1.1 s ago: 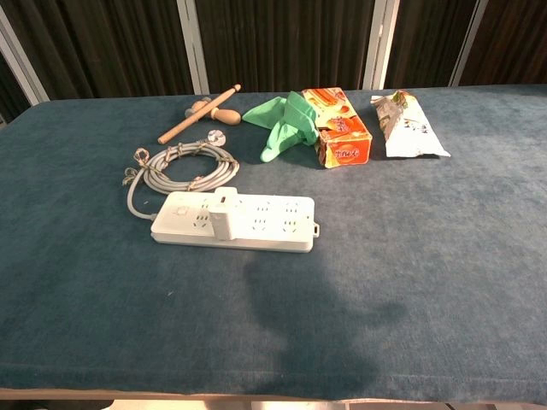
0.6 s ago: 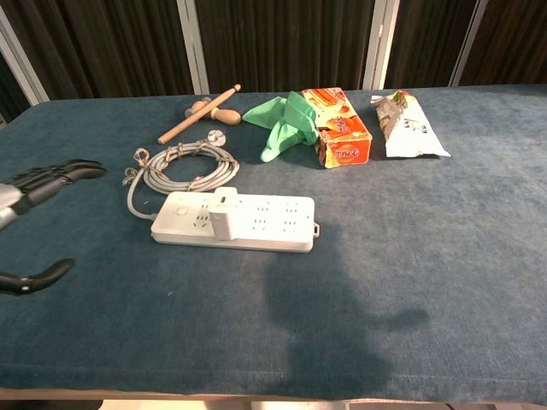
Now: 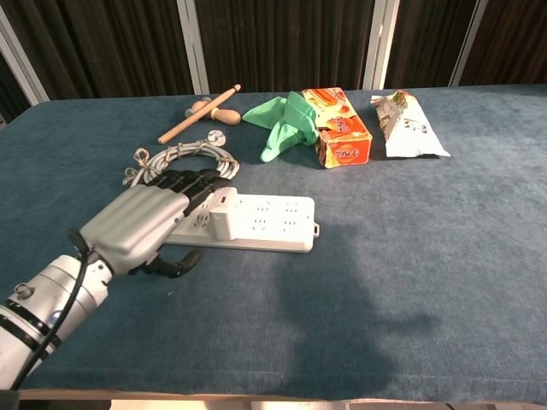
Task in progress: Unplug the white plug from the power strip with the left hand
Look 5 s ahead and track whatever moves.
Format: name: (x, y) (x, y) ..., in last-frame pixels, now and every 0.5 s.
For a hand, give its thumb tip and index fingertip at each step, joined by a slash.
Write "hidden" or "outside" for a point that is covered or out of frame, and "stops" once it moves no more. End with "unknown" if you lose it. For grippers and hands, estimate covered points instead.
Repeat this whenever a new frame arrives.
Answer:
white plug adapter: (223, 214) (223, 214) (223, 214) (223, 214) (225, 215) (229, 216) (233, 214) (234, 213) (233, 212) (230, 212) (225, 206)
white power strip: (234, 221) (234, 221) (234, 221) (234, 221) (236, 222) (241, 223) (243, 222) (246, 221) (245, 220) (242, 221) (238, 222)
left robot hand: (200, 253)/(232, 183) (217, 247)/(246, 177) (225, 246)/(252, 176) (233, 246)/(260, 176) (238, 243)/(261, 182) (243, 243)/(260, 202) (246, 239)/(262, 202) (247, 239)/(260, 208) (247, 238)/(259, 208) (244, 237)/(257, 208) (239, 230)/(252, 201)
right robot hand: outside outside outside outside outside outside (518, 241)/(450, 150) (405, 284)/(338, 199) (356, 275)/(299, 215) (335, 262)/(283, 227) (330, 258)/(279, 231)

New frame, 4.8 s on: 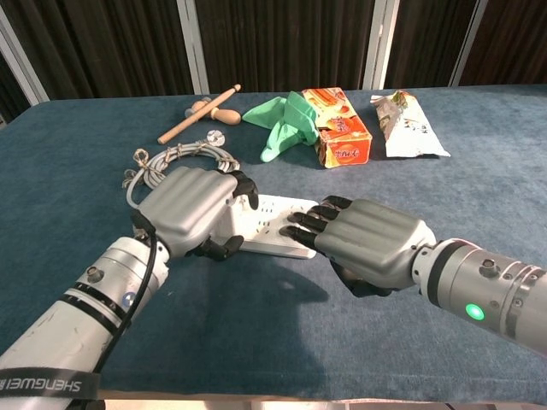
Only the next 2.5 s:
white plug adapter: (227, 213) (223, 196) (148, 151) (110, 183) (91, 202) (87, 204)
left robot hand: (241, 237)/(255, 208) (237, 220)/(248, 190) (163, 174)/(175, 145) (125, 204)/(143, 163) (110, 186)/(127, 126) outside
right robot hand: (331, 259)/(279, 231) (329, 258)/(279, 231) (373, 216)/(317, 184) (437, 175)/(372, 129) (521, 157)/(451, 98) outside

